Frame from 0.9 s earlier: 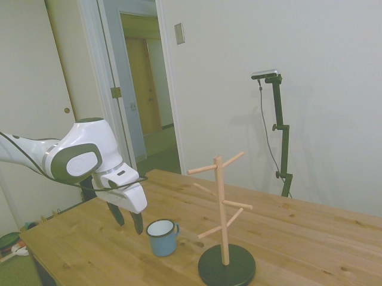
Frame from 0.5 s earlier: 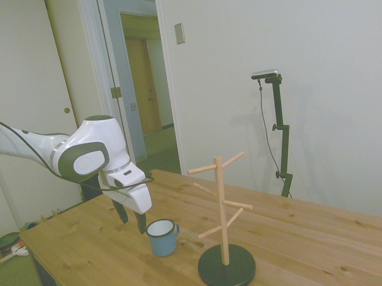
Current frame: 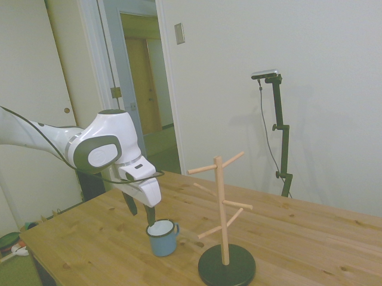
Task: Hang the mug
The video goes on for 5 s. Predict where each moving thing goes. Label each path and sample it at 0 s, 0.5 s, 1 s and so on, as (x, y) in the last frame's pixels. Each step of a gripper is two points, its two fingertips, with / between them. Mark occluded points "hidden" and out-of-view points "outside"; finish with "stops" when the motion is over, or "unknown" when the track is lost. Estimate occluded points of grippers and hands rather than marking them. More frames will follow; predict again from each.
blue enamel mug: (162, 238) (162, 238) (162, 238) (162, 238) (162, 238) (162, 236) (161, 233) (160, 227) (157, 217) (155, 206) (159, 199)
gripper: (150, 223)/(135, 213) (158, 223)/(145, 212) (162, 228)/(150, 215) (163, 230)/(152, 218) (161, 232)/(151, 219) (159, 230)/(152, 222) (157, 228)/(154, 224) (156, 224)/(156, 224) (151, 211)/(151, 211) (150, 199)/(150, 199) (155, 193)/(155, 193)

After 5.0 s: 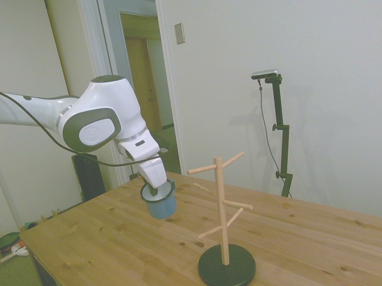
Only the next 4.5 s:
blue enamel mug: (159, 199) (168, 195) (173, 194) (177, 196) (181, 196) (186, 202) (190, 206) (192, 208) (200, 213) (206, 218)
gripper: (155, 193)/(155, 193) (162, 188)/(162, 188) (168, 187)/(168, 187) (172, 188)/(172, 188) (176, 187)/(176, 187) (179, 194)/(179, 194) (184, 198)/(184, 198) (185, 199)/(185, 199) (187, 199)/(184, 196) (179, 200)/(169, 191)

